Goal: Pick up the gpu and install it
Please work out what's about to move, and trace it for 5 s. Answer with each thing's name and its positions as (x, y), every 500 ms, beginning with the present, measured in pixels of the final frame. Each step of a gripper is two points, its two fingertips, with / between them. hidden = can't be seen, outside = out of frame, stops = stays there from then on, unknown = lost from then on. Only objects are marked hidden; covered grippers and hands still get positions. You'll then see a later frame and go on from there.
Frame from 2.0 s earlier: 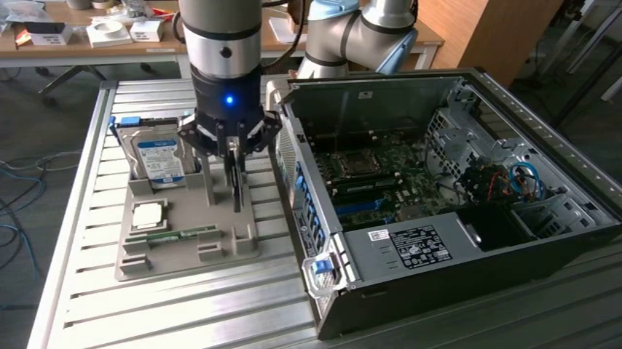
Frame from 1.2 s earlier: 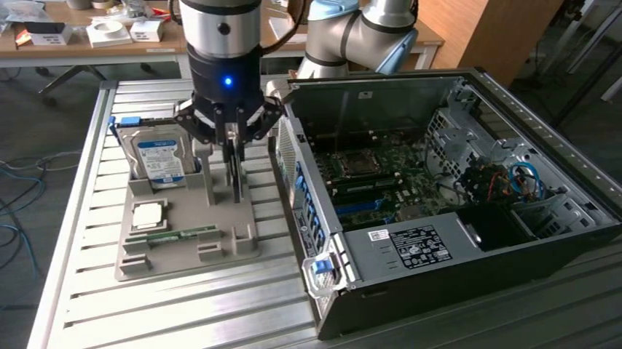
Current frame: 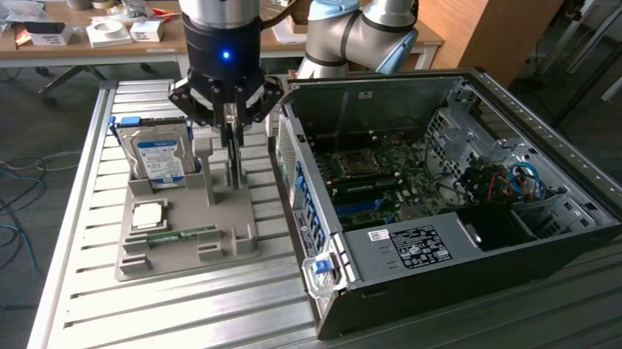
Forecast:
graphics card: (233, 147) (232, 138) (232, 128) (231, 119) (230, 111) (230, 103) (232, 100) (240, 100) (255, 99) (272, 97) (289, 96)
gripper: (239, 145)/(227, 146) (238, 136)/(226, 137) (237, 127)/(224, 128) (236, 118)/(223, 119) (235, 108)/(222, 109) (234, 99)/(221, 100) (234, 98)/(221, 99) (241, 98)/(228, 98) (255, 97)/(242, 97) (271, 95)/(259, 96) (288, 94)/(276, 94)

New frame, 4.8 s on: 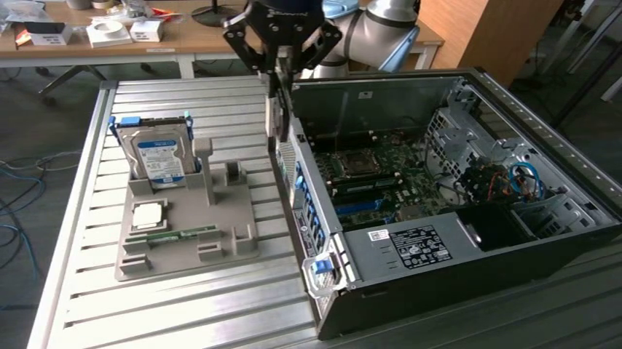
graphics card: (283, 96) (298, 95) (313, 95) (327, 94) (340, 93) (352, 92) (364, 91) (375, 90) (385, 89) stops
gripper: (282, 94)/(269, 95) (298, 93)/(286, 93) (314, 91)/(302, 92) (329, 90)/(317, 90) (343, 88)/(332, 89) (357, 87)/(346, 87) (370, 86)/(359, 86) (380, 85)/(369, 86) (390, 84)/(379, 85) (394, 84)/(384, 85) (395, 85)/(384, 86)

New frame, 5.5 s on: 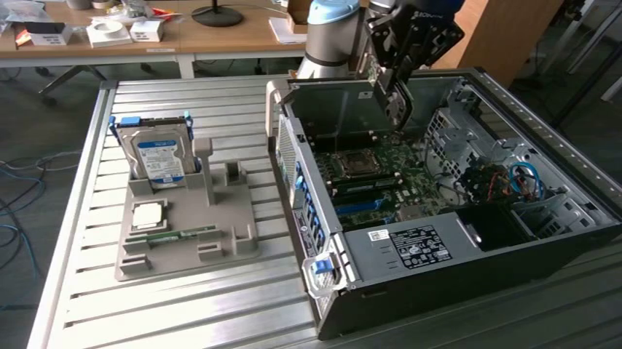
graphics card: (392, 89) (397, 89) (402, 89) (406, 90) (407, 90) (408, 91) (409, 92) (407, 95) (407, 97) (409, 98) (415, 97)
gripper: (396, 85)/(386, 86) (405, 85)/(394, 85) (413, 84)/(403, 85) (413, 84)/(403, 84) (417, 84)/(407, 84) (417, 84)/(407, 85) (418, 85)/(408, 85) (417, 88)/(407, 89) (415, 93)/(405, 93) (417, 93)/(407, 94) (425, 93)/(415, 93)

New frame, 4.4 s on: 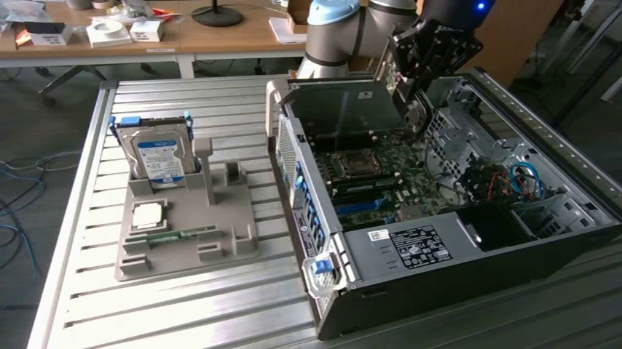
graphics card: (407, 98) (414, 97) (419, 96) stops
gripper: (416, 93)/(406, 94) (423, 93)/(414, 93) (430, 92)/(421, 93) (431, 92)/(422, 93) stops

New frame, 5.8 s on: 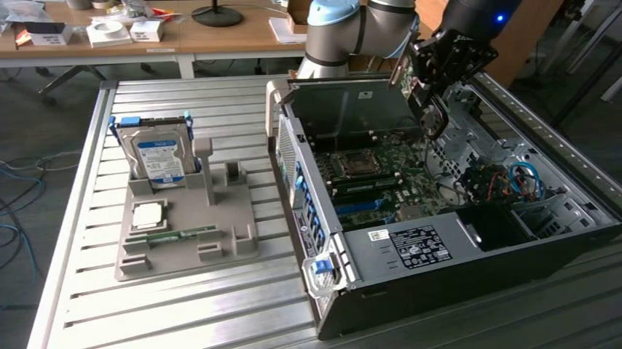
graphics card: (422, 99) (422, 99) (421, 99) (420, 99) (418, 99) (416, 99) (414, 100) (412, 100) (410, 101) stops

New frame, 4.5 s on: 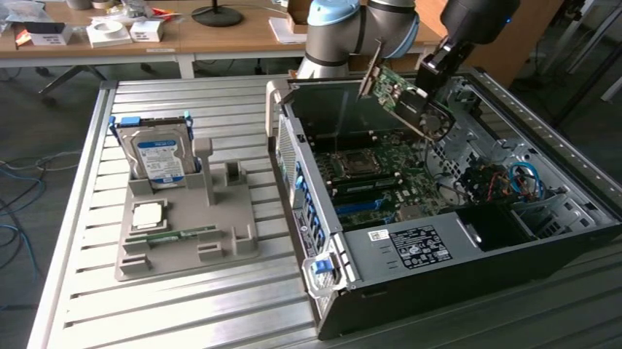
graphics card: (408, 102) (406, 103) (405, 104) (403, 106) (402, 107) (401, 109) (401, 110) (400, 112) stops
gripper: (423, 100)/(418, 104) (422, 101)/(418, 106) (421, 102)/(418, 107) (420, 103)/(418, 108) (419, 104)/(418, 110) (419, 105)/(418, 111) (418, 107)/(419, 113) (418, 108)/(419, 114) stops

